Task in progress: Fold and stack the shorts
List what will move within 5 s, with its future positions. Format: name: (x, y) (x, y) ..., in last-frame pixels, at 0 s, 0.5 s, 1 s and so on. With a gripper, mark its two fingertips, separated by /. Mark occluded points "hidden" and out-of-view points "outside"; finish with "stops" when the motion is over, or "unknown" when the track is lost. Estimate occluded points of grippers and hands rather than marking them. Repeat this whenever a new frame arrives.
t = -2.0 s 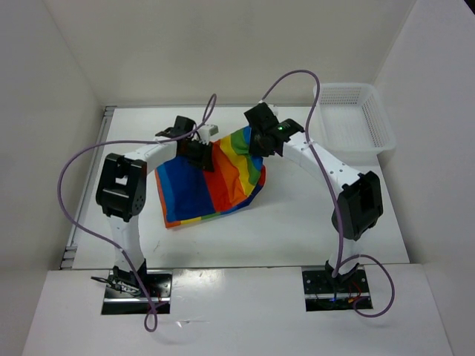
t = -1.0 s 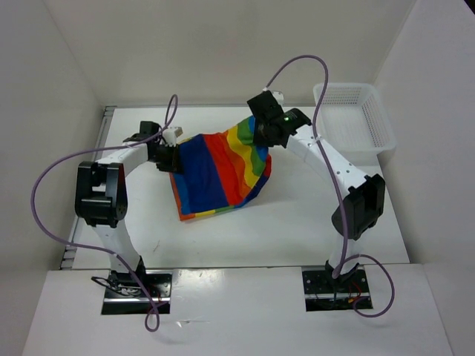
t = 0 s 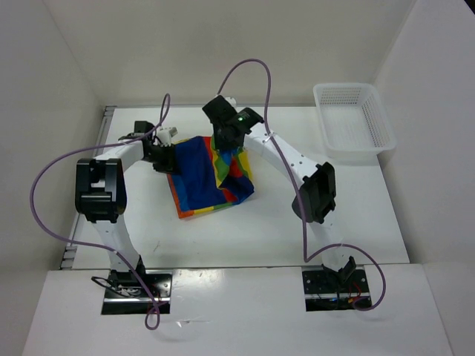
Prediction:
rainbow striped shorts: (210, 174) (223, 169) (228, 173) (230, 179) (228, 179) (227, 181) (229, 181) (230, 179) (233, 171) (225, 173) (222, 174)
robot's left gripper: (180, 174)/(181, 174) (206, 163)/(208, 163) (224, 153)/(226, 154) (245, 144)/(246, 146) (247, 150)/(250, 152) (231, 143)/(231, 143) (250, 162)/(250, 162) (220, 151)/(221, 151) (189, 182)/(190, 182) stops
robot's right gripper: (224, 148)/(224, 148) (275, 155)/(275, 155) (279, 162)/(279, 162) (280, 175)/(280, 175) (280, 175)/(280, 175) (280, 175)/(280, 175) (280, 175)/(280, 175) (282, 168)/(282, 168) (275, 153)/(275, 153) (230, 149)/(230, 149) (213, 162)/(217, 161)

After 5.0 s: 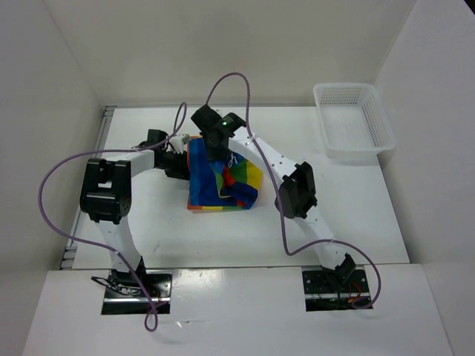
rainbow striped shorts: (222, 174) (224, 172) (225, 171) (225, 171) (224, 171) (223, 171) (215, 172) (205, 174) (203, 174) (201, 171) (201, 170)
robot's left gripper: (191, 179)/(191, 179) (184, 177)/(184, 177) (186, 158)/(187, 158) (212, 174)/(223, 179) (207, 184)/(215, 188) (210, 183)/(210, 183) (194, 169)/(194, 169) (173, 177)/(182, 179) (195, 156)/(196, 156) (192, 163)/(192, 164) (191, 164)/(191, 164)
robot's right gripper: (213, 162)/(217, 161) (198, 157)/(205, 156) (247, 158)/(251, 158) (261, 154)/(268, 155) (263, 159)/(270, 160) (263, 160)/(271, 162) (267, 162)/(274, 164) (268, 168)/(275, 169) (239, 159)/(239, 159) (227, 162)/(227, 162) (228, 154)/(228, 154)

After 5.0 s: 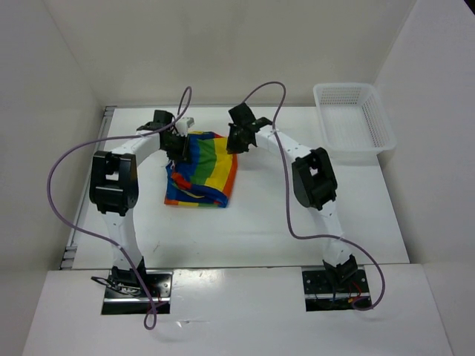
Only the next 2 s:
robot's left gripper: (191, 162)/(191, 162) (194, 148)/(194, 148) (192, 151)/(194, 151) (179, 114)/(196, 118) (173, 146)/(191, 150)
robot's right gripper: (228, 153)/(228, 153) (219, 199)/(219, 199) (227, 200)/(227, 200) (261, 137)/(285, 142) (313, 141)/(337, 152)

